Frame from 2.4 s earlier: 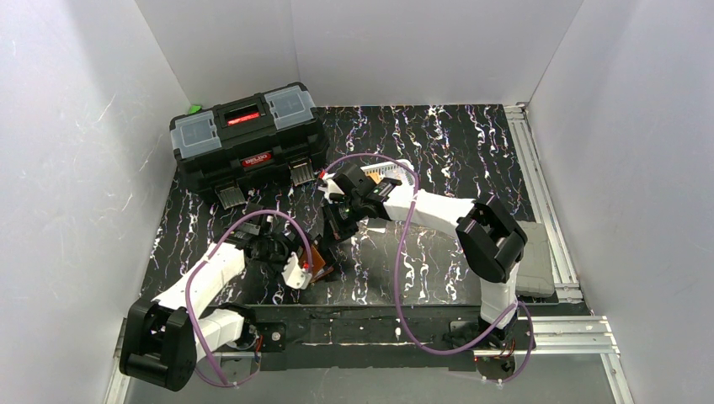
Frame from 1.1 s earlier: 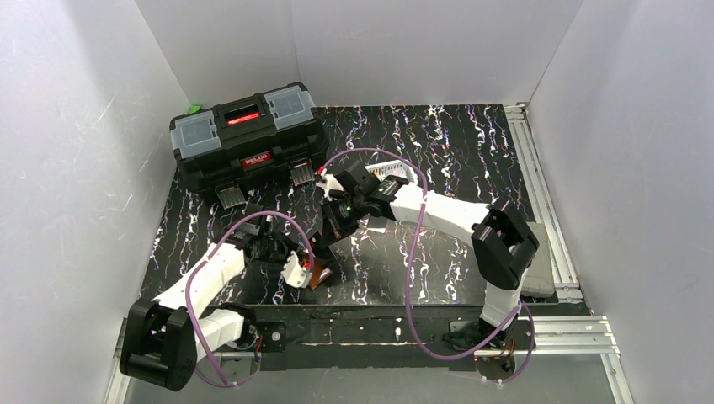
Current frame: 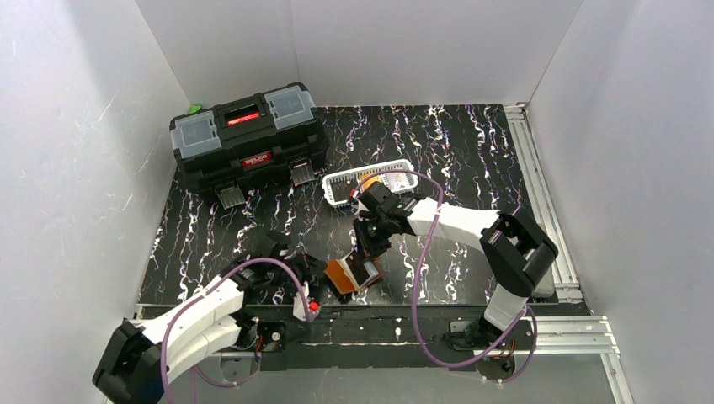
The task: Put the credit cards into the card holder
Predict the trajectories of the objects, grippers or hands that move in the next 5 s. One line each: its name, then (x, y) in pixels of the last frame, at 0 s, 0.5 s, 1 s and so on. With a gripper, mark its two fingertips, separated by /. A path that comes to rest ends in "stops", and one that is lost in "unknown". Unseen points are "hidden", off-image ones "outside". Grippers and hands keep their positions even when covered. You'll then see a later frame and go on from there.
black credit card: (358, 262) (354, 266) (352, 272) (354, 271) (360, 264) (363, 261) (368, 258) (381, 252) stops
left gripper: (329, 286)/(327, 266) (324, 288)/(328, 264) (323, 263)/(335, 256) (315, 262)/(333, 260) (321, 277)/(332, 271) (328, 264)/(339, 261) stops
right gripper: (359, 254)/(365, 257) (355, 258)/(361, 260) (351, 264)/(356, 266) (353, 262)/(359, 265) (363, 256)/(368, 259) (367, 253)/(372, 256) (372, 250)/(377, 253) (385, 246)/(389, 249) stops

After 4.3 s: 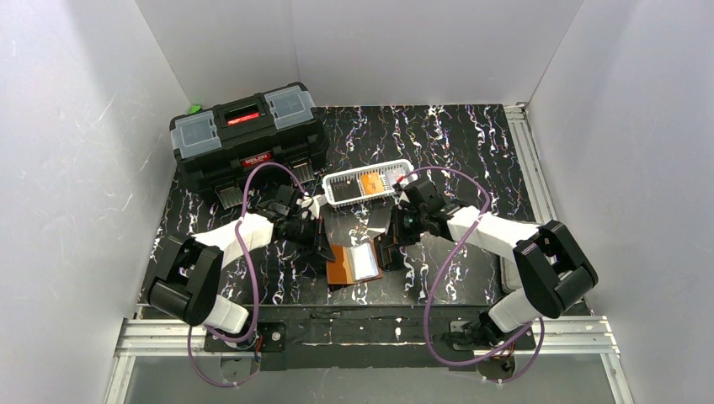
black credit card: (384, 251) (382, 250) (380, 249) (377, 253) (371, 255) (362, 255) (352, 256) (351, 257) (355, 256) (364, 254) (377, 248)
right gripper: (386, 243)/(390, 247) (385, 243)/(389, 246) (383, 243)/(388, 246) (378, 246)/(382, 249) (371, 248)/(375, 251) (362, 248)/(367, 251) (354, 248)/(358, 251) (354, 249)/(358, 252) (359, 248)/(364, 252) (368, 247)/(372, 251) (381, 240)/(385, 244)

